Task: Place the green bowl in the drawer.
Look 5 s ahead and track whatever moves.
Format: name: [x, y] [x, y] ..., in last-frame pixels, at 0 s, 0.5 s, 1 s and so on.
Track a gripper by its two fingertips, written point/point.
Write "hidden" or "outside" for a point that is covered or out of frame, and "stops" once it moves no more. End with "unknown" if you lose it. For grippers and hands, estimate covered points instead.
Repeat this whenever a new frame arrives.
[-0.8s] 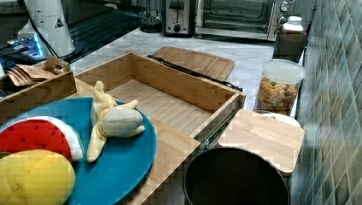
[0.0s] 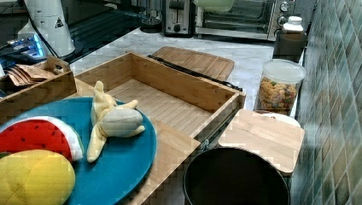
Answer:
green bowl: [214, 1] [206, 20] [188, 40] [162, 57] [163, 64] [164, 71] [160, 82] [154, 94] [149, 101] [148, 101] [146, 101]
robot gripper: outside outside [169, 33]/[172, 33] [144, 54]/[147, 54] [145, 62]/[149, 61] [147, 70]/[150, 69] [142, 82]/[146, 81] [136, 94]/[140, 95] [132, 100]/[138, 103] [128, 96]/[144, 103] [125, 92]/[149, 103]

